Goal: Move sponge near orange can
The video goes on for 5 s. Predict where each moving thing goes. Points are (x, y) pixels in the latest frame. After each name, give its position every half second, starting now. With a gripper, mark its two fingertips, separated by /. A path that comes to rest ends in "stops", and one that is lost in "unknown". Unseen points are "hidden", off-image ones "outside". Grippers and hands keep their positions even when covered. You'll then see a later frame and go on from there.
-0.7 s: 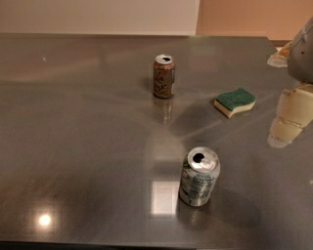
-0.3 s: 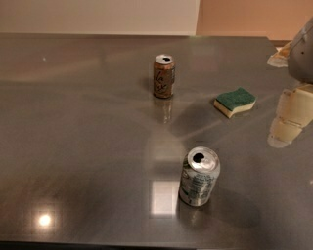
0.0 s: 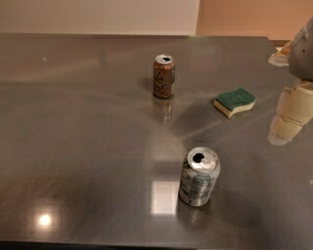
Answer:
green and yellow sponge: (235, 103) (235, 103) (235, 103) (235, 103) (235, 103) (235, 103) (234, 103) (234, 103) (233, 104) (230, 101) (218, 92)
robot gripper: (275, 141)/(271, 61) (270, 133)/(269, 58) (256, 116)/(260, 53) (241, 102)/(251, 52) (241, 107)/(251, 63) (241, 115)/(251, 73) (240, 116)/(248, 80) (239, 114)/(245, 87) (238, 111)/(241, 93) (234, 108)/(237, 90) (223, 99)/(226, 82)

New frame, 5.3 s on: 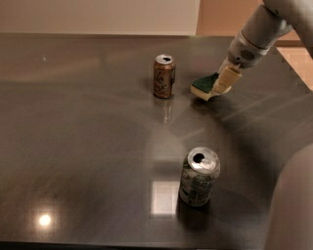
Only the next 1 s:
green and yellow sponge: (211, 86) (201, 83) (197, 84)
robot gripper: (216, 92)/(218, 77) (205, 89)/(208, 74) (201, 90)/(203, 75)

